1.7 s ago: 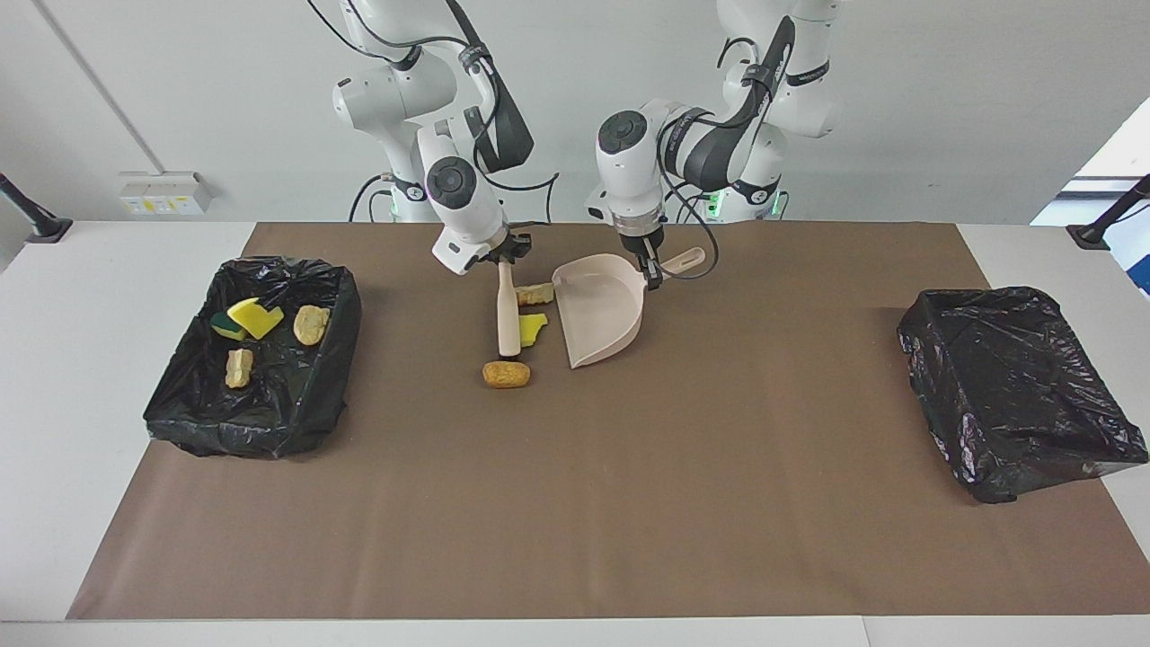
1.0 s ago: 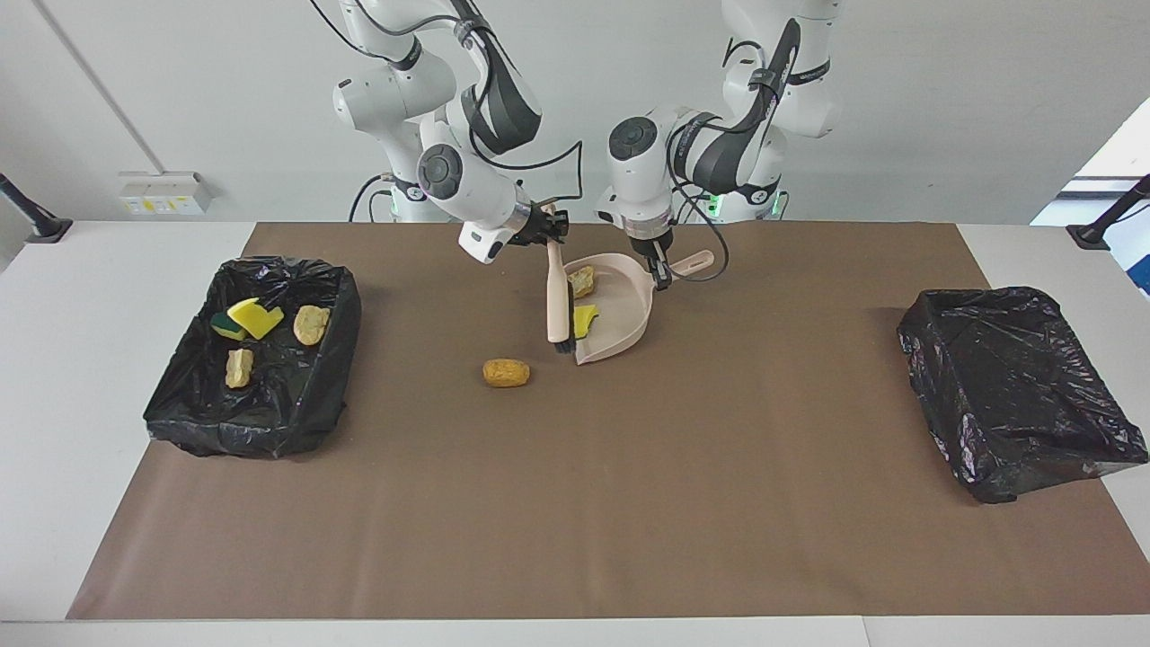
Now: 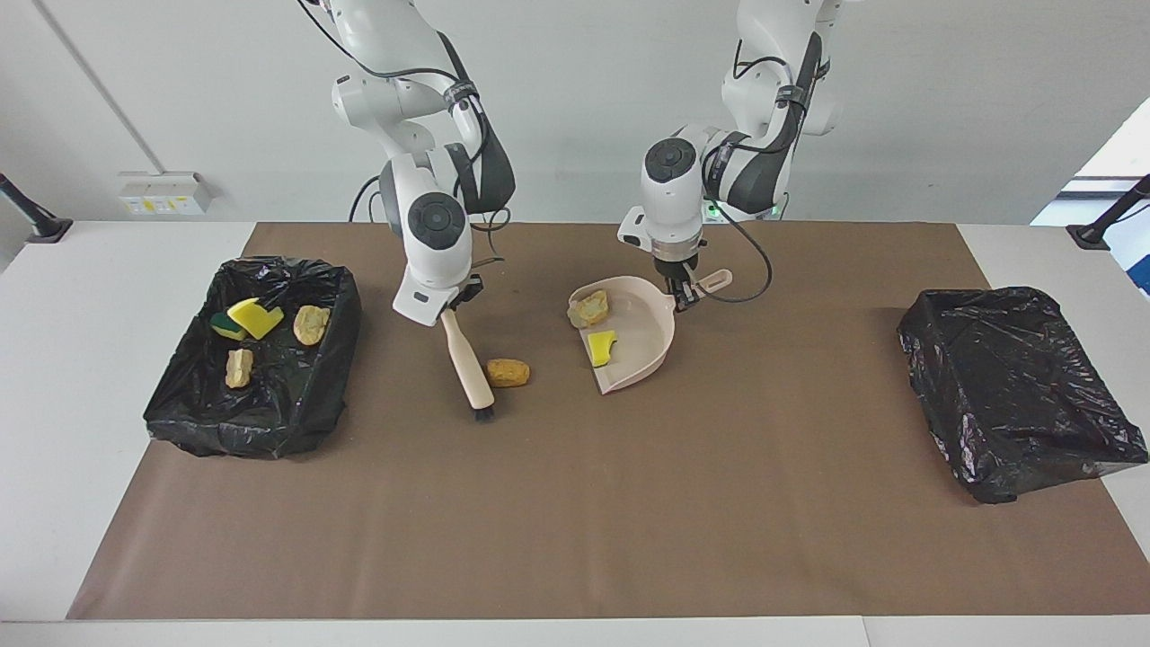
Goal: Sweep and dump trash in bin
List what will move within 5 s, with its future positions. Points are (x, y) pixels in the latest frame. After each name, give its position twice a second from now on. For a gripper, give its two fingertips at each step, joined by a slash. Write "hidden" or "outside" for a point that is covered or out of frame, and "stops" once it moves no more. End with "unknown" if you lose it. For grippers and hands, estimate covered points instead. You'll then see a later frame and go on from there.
wooden-handled brush: (465, 359) (533, 326) (579, 298) (547, 269) (547, 252) (556, 261) (562, 271) stops
pink dustpan: (629, 329) (628, 328) (625, 327) (646, 326) (729, 324) (871, 328) (1011, 332) (1084, 330) (1104, 321) (1110, 314) (1071, 322)
pale bread piece: (588, 309) (597, 307) (614, 302) (630, 301) (706, 297) (837, 299) (968, 304) (1033, 299) (979, 323) (961, 331) (961, 331)
yellow sponge piece: (600, 347) (617, 338) (647, 323) (667, 324) (752, 321) (895, 322) (1037, 324) (1102, 320) (1069, 331) (1048, 341) (1037, 347)
golden-brown bread roll: (507, 372) (572, 351) (623, 332) (641, 332) (723, 328) (866, 332) (1010, 336) (1055, 339) (1021, 372) (1010, 383) (1010, 383)
robot's left gripper: (674, 298)/(681, 310) (672, 297)/(679, 309) (670, 297)/(677, 309) (680, 300)/(685, 313) (779, 293)/(786, 306) (925, 289)/(939, 302) (1074, 287)/(1092, 301) outside outside outside outside
robot's right gripper: (434, 311)/(447, 308) (531, 272)/(542, 267) (561, 249)/(572, 245) (523, 224)/(536, 225) (544, 203)/(556, 203) (554, 220)/(566, 220) (557, 227)/(569, 227) (559, 236)/(570, 236) (559, 239)/(571, 239) (551, 239)/(578, 239) (548, 243)/(591, 240)

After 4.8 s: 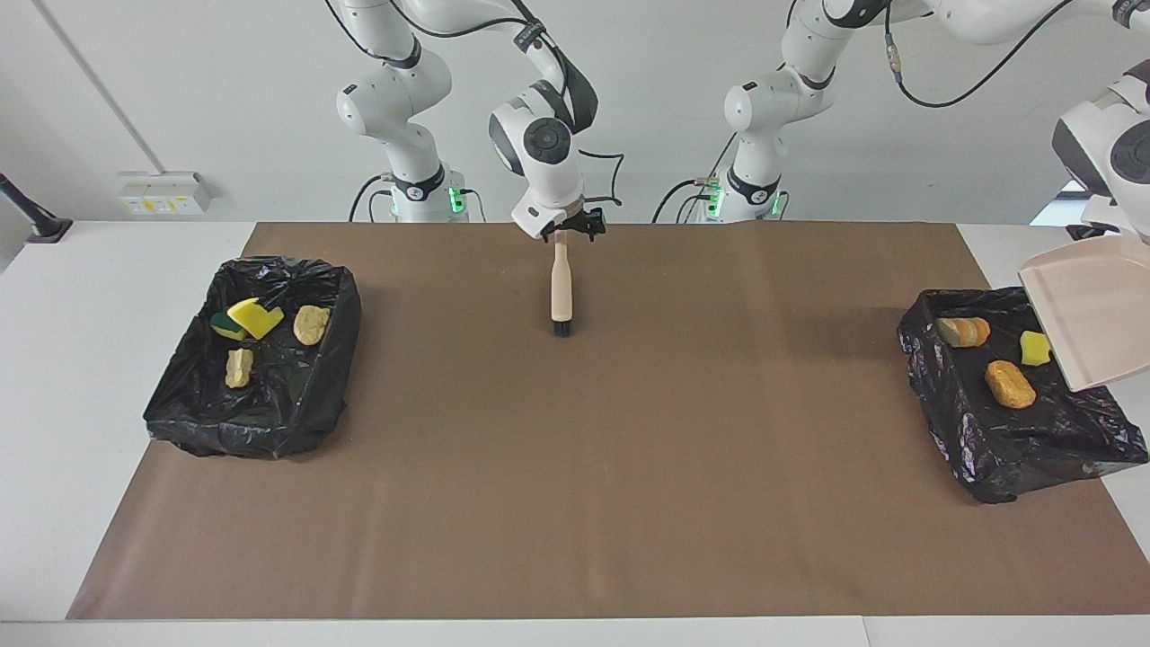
pink dustpan: (1109, 309) (986, 350) (808, 403) (686, 424) (617, 433) (585, 440) (572, 437) stops
robot's left gripper: outside (1071, 306)/(1083, 323) (855, 349)/(871, 361) (708, 359)/(726, 366) (612, 378)/(630, 380) (574, 386)/(592, 386) (562, 383)/(579, 384) (552, 379)/(594, 380) (658, 327)/(712, 327) (801, 244)/(859, 248) (859, 187)/(923, 193)
robot's right gripper: (549, 239)/(589, 238) (518, 250)/(564, 249) (432, 238)/(484, 236) (302, 239)/(361, 240) (243, 215)/(306, 218) (240, 190)/(303, 194) (238, 194)/(302, 198) stops

